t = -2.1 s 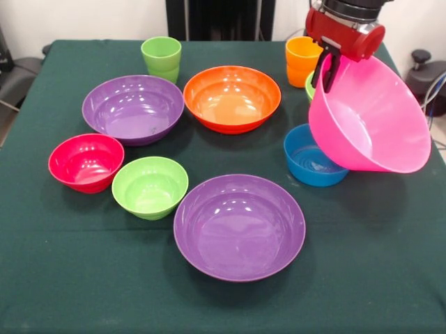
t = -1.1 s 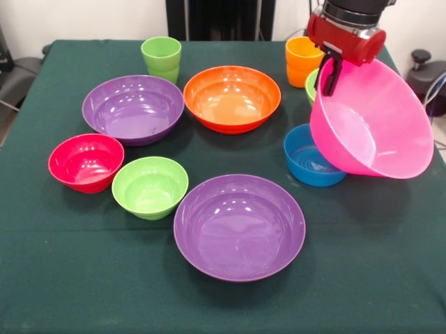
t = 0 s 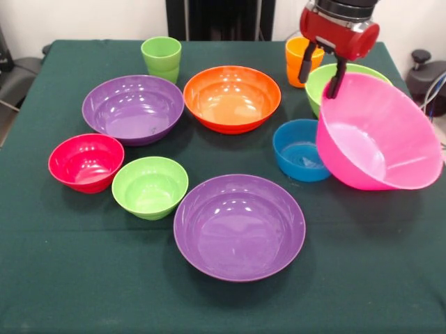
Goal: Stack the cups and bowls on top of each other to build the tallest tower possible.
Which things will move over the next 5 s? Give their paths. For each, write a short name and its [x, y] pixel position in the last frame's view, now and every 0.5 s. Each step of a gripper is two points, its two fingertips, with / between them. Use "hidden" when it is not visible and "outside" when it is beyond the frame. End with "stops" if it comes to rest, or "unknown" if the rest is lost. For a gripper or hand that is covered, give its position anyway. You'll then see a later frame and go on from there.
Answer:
large pink bowl: [380, 131] [363, 131] [353, 129] [350, 134] [354, 132] [370, 113] [380, 96] [368, 96] [341, 102] [333, 101] [330, 103]
small blue bowl: [307, 150] [293, 145] [288, 143] stops
robot gripper: [302, 82]/[331, 97] [290, 80]/[318, 96] [299, 84]/[309, 90] [301, 86]/[310, 91] [308, 82]/[318, 87] [327, 61]/[336, 66] [335, 42]/[345, 46] [322, 43]/[332, 47] [297, 48]/[305, 53] [289, 49]/[297, 54] [286, 51]/[295, 56]

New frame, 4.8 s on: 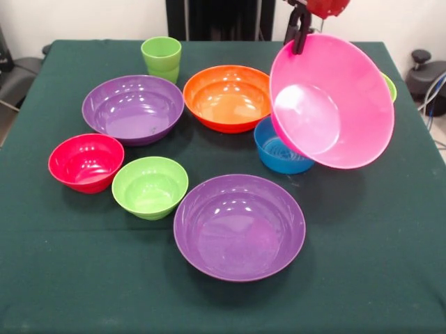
large pink bowl: [332, 101] [327, 106] [325, 109] [329, 110] [332, 109] [329, 100] [309, 110] [313, 115] [319, 116] stops
robot gripper: [288, 49]/[296, 54] [283, 54]/[292, 59] [279, 58]/[289, 63] [284, 59]/[293, 64] [287, 59]/[296, 63] [288, 51]/[296, 56] [279, 40]/[301, 53] [276, 38]/[301, 53] [277, 38]/[302, 53] [276, 40]/[301, 55] [274, 41]/[298, 56]

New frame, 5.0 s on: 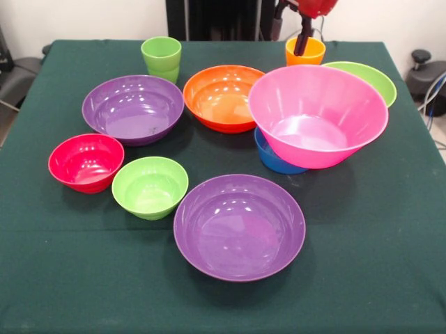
robot gripper: [274, 40]/[298, 56] [276, 43]/[301, 58] [286, 50]/[294, 55] [287, 54]/[295, 58] [287, 64]/[295, 68] [286, 77]/[294, 81] [284, 88]/[291, 93] [281, 99]/[289, 103] [283, 106]/[291, 110] [284, 107]/[291, 111] [272, 93]/[280, 98]

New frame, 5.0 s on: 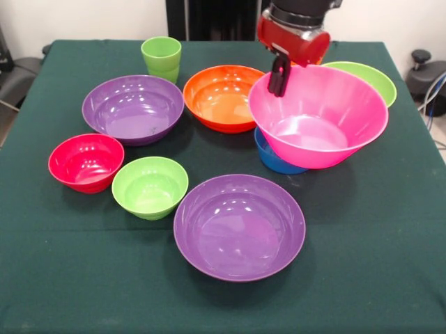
large pink bowl: [318, 116] [318, 116] [317, 116] [318, 116] [318, 116] [318, 116] [300, 113] [295, 113] stops
robot gripper: [271, 92]/[279, 96] [258, 84]/[265, 88] [270, 88]/[277, 92] [273, 91]/[280, 95] [280, 104]/[288, 108] [289, 126]/[296, 130] [275, 131]/[282, 136] [269, 131]/[277, 136] [269, 132]/[277, 136] [263, 108]/[270, 112] [260, 91]/[268, 95]

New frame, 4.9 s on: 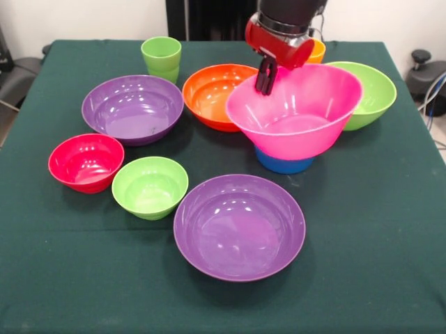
large pink bowl: [294, 111] [297, 113] [304, 115] [305, 115] [305, 115] [302, 116] [300, 116] [291, 105] [285, 99] [281, 95] [283, 98]
small blue bowl: [286, 143] [286, 143] [286, 143] [286, 143] [286, 143] [286, 143] [286, 143] [282, 142] [279, 140] [279, 141] [280, 161]
orange bowl: [231, 98] [230, 97] [230, 97] [230, 97] [230, 97] [230, 97] [230, 97] [226, 90] [223, 86] [220, 83] [218, 81]
robot gripper: [259, 90]/[266, 94] [268, 94]/[276, 98] [302, 99]/[310, 102] [322, 105]/[331, 108] [307, 118]/[316, 122] [286, 134]/[295, 138] [271, 119]/[279, 123] [271, 88]/[279, 92] [277, 74]/[285, 77] [283, 75]/[290, 78] [283, 99]/[291, 103]

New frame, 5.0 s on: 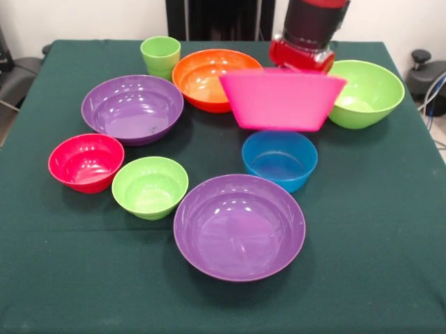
large pink bowl: [283, 98] [279, 117] [280, 117] [282, 117] [291, 115] [295, 114] [300, 115] [298, 116] [284, 115] stops
small blue bowl: [280, 161] [284, 179] [285, 180] [286, 181] stops
wide purple bowl: [239, 228] [238, 242] stops
robot gripper: [283, 99]/[291, 103] [275, 125]/[283, 129] [278, 121]/[286, 126] [287, 117]/[295, 121] [316, 111]/[326, 115] [316, 114]/[326, 117] [291, 119]/[300, 123] [266, 129]/[276, 133] [270, 137]/[279, 141] [276, 137]/[287, 141] [310, 98]/[321, 102]

